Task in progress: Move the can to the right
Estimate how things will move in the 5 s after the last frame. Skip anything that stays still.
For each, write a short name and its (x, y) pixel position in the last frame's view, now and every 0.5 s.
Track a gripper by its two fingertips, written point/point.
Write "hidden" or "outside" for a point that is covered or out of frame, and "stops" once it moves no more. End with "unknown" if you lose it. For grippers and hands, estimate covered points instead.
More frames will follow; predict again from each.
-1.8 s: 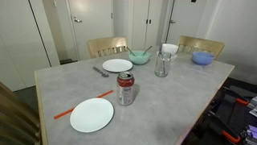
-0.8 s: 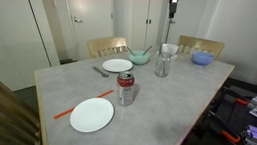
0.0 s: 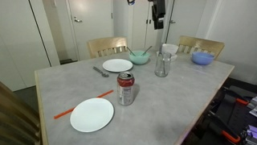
red and silver soda can: (126, 89) (126, 89) (126, 89) (126, 89) (126, 89) (126, 89) (126, 89) (126, 89) (126, 89) (125, 86) (125, 83)
gripper: (156, 29)/(160, 29) (152, 30)/(157, 30) (148, 38)/(155, 39) (133, 50)/(138, 56) (125, 64)/(134, 71) (119, 71)/(129, 77) (116, 71)/(127, 76) (118, 72)/(128, 77) (120, 73)/(130, 78) (121, 74)/(130, 81) (122, 74)/(129, 79)

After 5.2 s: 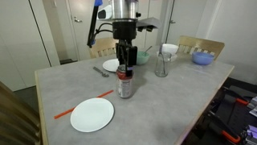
red and silver soda can: (124, 82) (142, 59) (159, 37) (177, 24) (193, 28) (192, 30) (192, 35) (192, 41) (189, 44) (186, 46) (184, 48)
gripper: (122, 70)/(128, 75) (132, 44)/(138, 47) (153, 17)/(158, 18) (179, 15)/(182, 15) (193, 20)/(196, 20) (193, 22)/(195, 22) (198, 26)/(198, 26) (195, 36)/(191, 35) (193, 39)/(188, 39) (192, 42)/(186, 41) (189, 45)/(182, 43)

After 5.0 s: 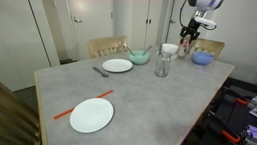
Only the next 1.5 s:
red and silver soda can: (184, 48) (181, 51) (181, 52) (182, 53)

